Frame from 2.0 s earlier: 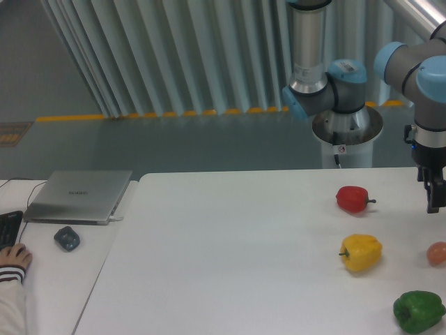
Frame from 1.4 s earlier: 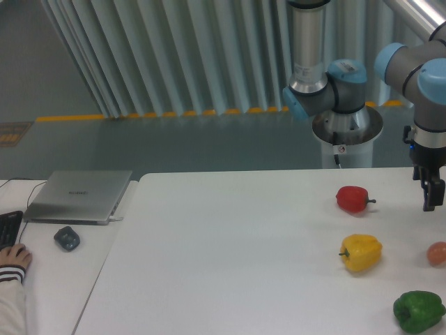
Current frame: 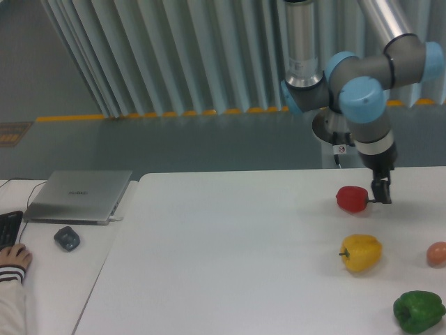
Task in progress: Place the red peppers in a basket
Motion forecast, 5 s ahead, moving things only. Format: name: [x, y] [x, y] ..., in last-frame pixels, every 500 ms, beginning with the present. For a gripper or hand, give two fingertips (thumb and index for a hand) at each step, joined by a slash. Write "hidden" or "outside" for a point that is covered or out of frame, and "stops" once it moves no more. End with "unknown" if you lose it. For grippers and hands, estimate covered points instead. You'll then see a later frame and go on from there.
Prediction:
red bell pepper: [353, 199] [353, 199] [353, 199] [353, 199] [353, 199] [354, 198] [354, 198] [353, 196] [354, 196] [356, 194] [362, 185]
gripper: [393, 201]/[395, 171] [354, 202]/[362, 172] [349, 200]/[357, 170] [347, 212]/[355, 182] [350, 210]/[358, 180] [357, 205]/[364, 180] [359, 204]/[364, 182] [361, 203]/[365, 184] [363, 200]/[364, 189] [364, 198]/[366, 188] [384, 184]/[385, 176]

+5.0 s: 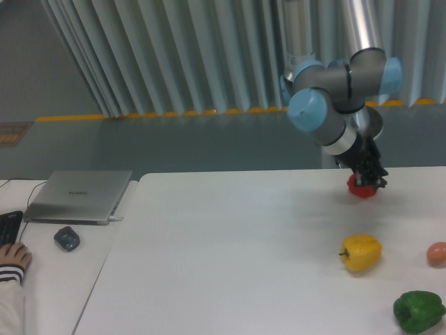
red bell pepper: [362, 185] [361, 185] [361, 185] [361, 185] [361, 185] [361, 185] [362, 187] [369, 189] [379, 190] [403, 198] [438, 213]
human hand: [1, 252]/[8, 244] outside outside outside outside [0, 237]/[7, 230] outside outside outside outside [1, 252]/[8, 242]
gripper: [384, 184]/[385, 176] [377, 187]/[381, 157] [348, 193]/[347, 166] [355, 194]/[352, 168] [362, 190]/[358, 165] [367, 193]/[362, 168] [372, 197]/[367, 175] [374, 191]/[372, 182] [383, 189]/[381, 182] [413, 192]/[409, 186] outside

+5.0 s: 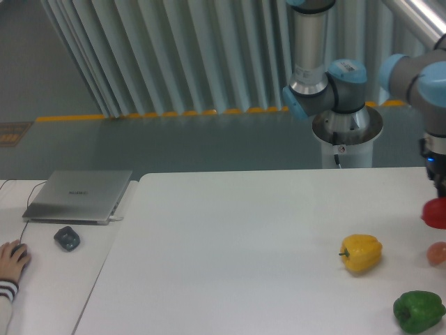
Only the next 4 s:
black computer mouse: [15, 259] [5, 274] [3, 318] [12, 297] [6, 304] stops
human hand: [1, 252]/[8, 242] [0, 257]/[4, 248] outside [0, 290]/[6, 281] [0, 301]/[9, 293] stops
gripper: outside outside outside outside outside outside outside/[429, 191] [443, 204]/[428, 176] [442, 207]/[429, 178]

